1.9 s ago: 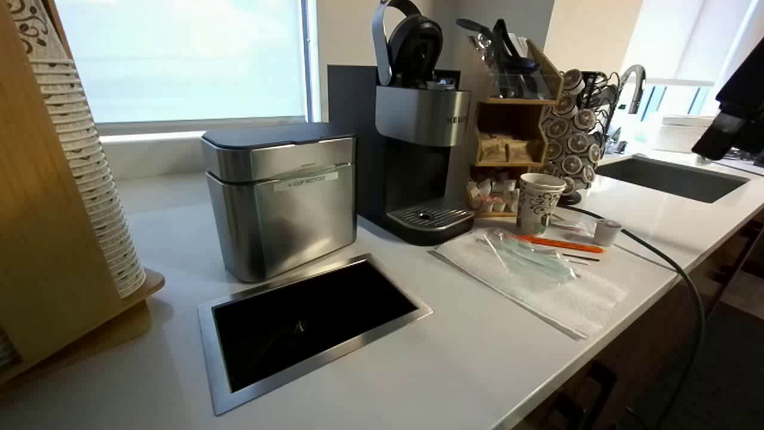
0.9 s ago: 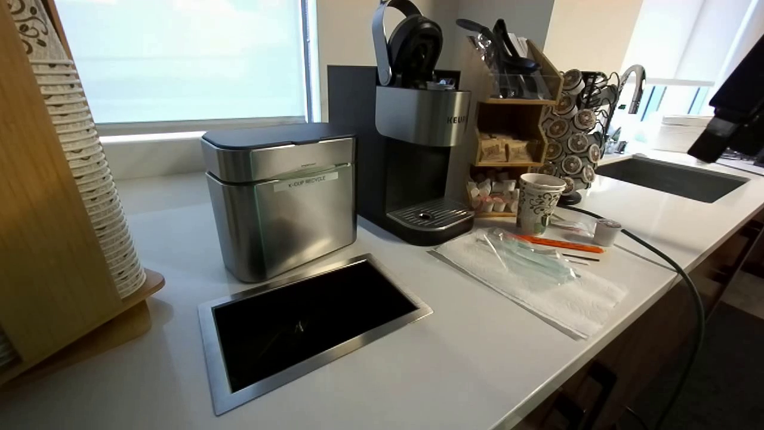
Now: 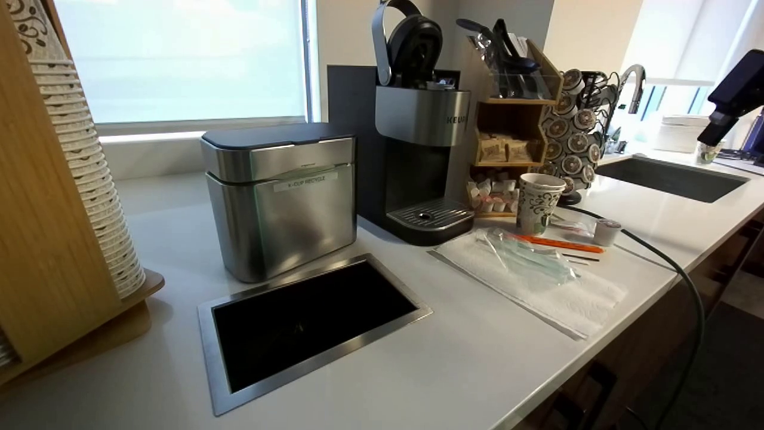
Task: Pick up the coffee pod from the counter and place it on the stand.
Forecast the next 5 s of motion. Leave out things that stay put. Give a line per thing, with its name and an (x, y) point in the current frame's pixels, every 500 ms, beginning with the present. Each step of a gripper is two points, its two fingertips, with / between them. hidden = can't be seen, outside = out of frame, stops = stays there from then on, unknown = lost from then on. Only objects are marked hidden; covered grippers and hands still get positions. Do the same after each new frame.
gripper: (759, 154)/(706, 146) (737, 192)/(683, 183) (711, 206)/(657, 200) (676, 213)/(627, 206) (666, 213)/(618, 206) (644, 226)/(600, 219) (630, 228)/(587, 221) (622, 228)/(584, 222) (615, 229)/(583, 224) (617, 228)/(586, 224) (614, 228)/(590, 225)

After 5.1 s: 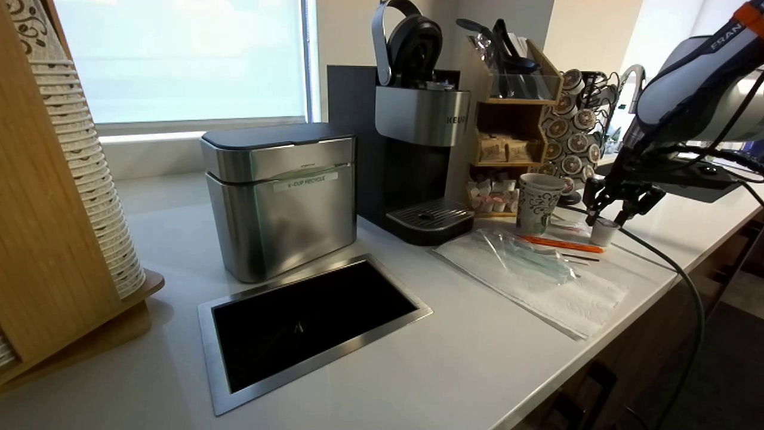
white coffee pod: (603, 232) (602, 230) (610, 208) (629, 131) (642, 103) (642, 100) (640, 97) (634, 93) (623, 90) (612, 86) (602, 84)
gripper: (614, 228)/(589, 225) (612, 226)/(589, 224) (620, 202)/(597, 199) (644, 123)/(622, 116) (658, 101)/(638, 89) (647, 82)/(625, 76) (663, 91)/(640, 88) (648, 85)/(626, 81) (626, 75)/(605, 71) (622, 75)/(601, 71) (616, 78)/(596, 73)

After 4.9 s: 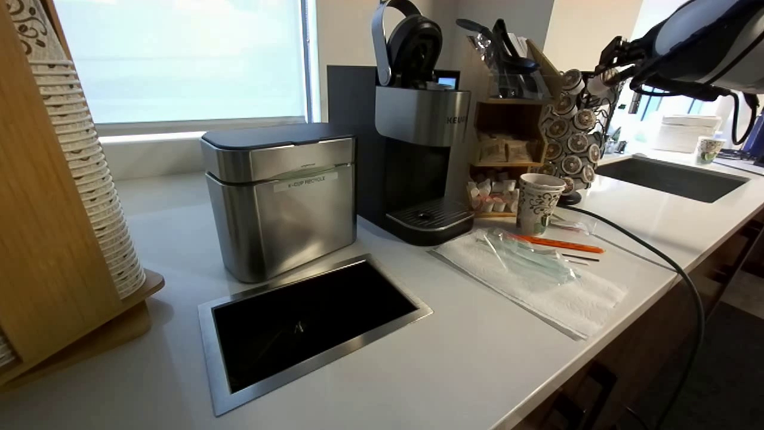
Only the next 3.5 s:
white coffee pod: (602, 84) (603, 87) (599, 89) (593, 92) (595, 93) (593, 95) (586, 95) (583, 95)
gripper: (615, 77)/(595, 72) (616, 84)/(596, 77) (611, 85)/(591, 79) (606, 87)/(587, 81) (611, 91)/(591, 86) (609, 94)/(580, 89) (609, 90)/(573, 86) (654, 86)/(617, 81)

